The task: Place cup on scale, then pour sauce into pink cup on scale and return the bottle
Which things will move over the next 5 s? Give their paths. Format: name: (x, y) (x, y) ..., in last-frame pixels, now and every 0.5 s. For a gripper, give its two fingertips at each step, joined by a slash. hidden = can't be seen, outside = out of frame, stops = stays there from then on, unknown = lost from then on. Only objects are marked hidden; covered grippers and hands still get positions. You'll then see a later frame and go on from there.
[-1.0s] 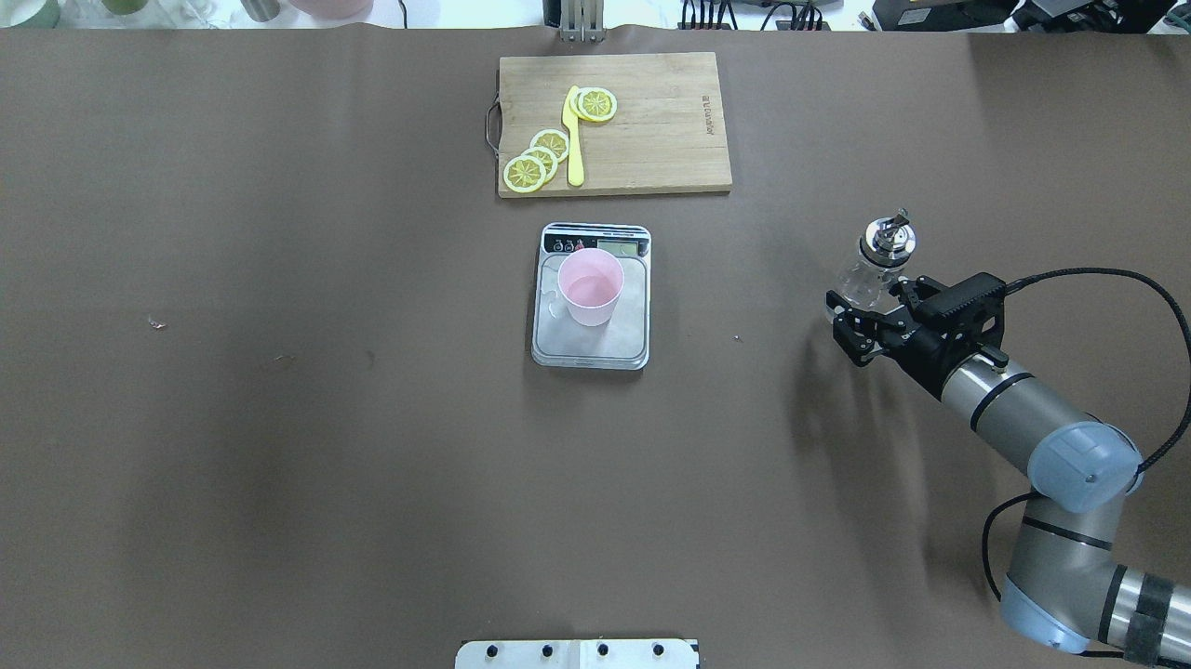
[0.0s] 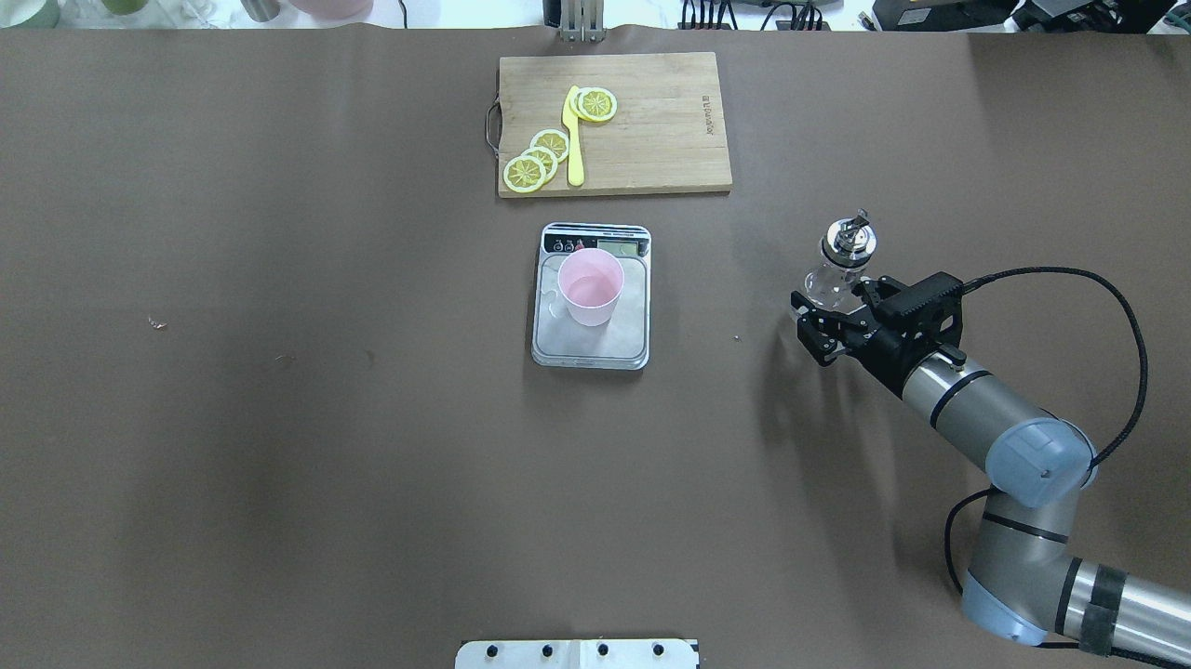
robot's right gripper: (792, 295)/(833, 274) (793, 297)/(834, 276) (795, 300)/(835, 279) (791, 303)/(840, 278) (794, 307)/(852, 278) (800, 312)/(857, 282) (790, 333)/(846, 302) (816, 343)/(871, 311) (831, 349)/(886, 317) (855, 369)/(911, 335) (901, 373)/(958, 337)

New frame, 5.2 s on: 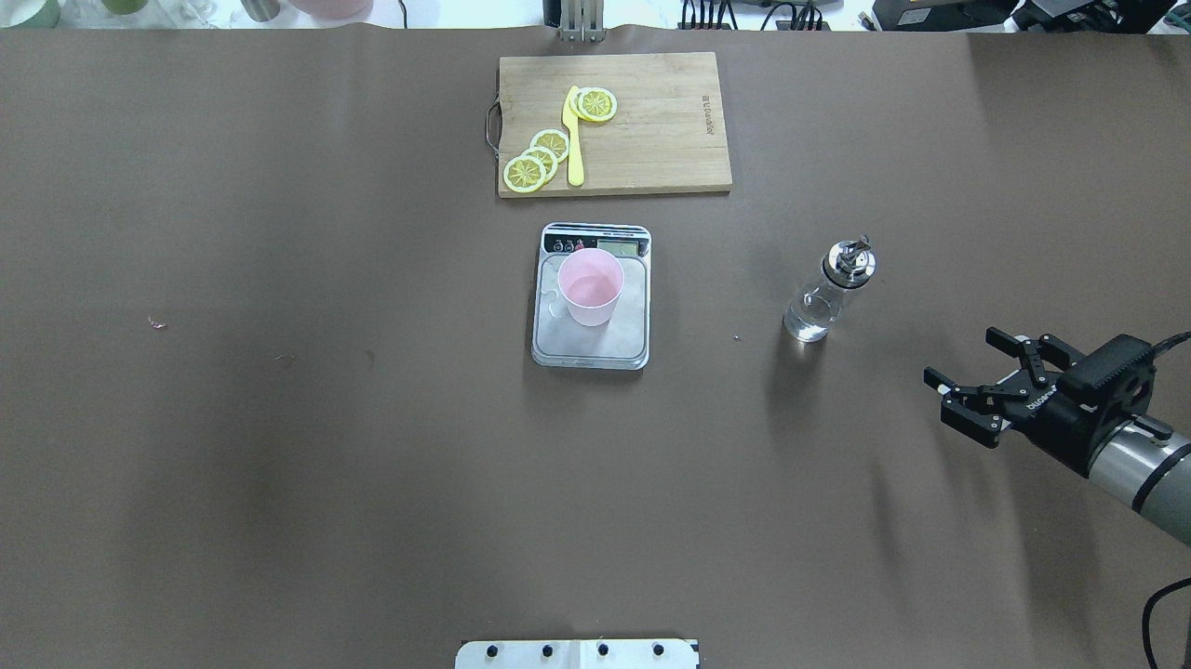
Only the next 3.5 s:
robot's right gripper: (923, 369)/(982, 333) (990, 331)/(1050, 297) (1069, 263)/(1132, 237) (1130, 205)/outside outside outside outside outside

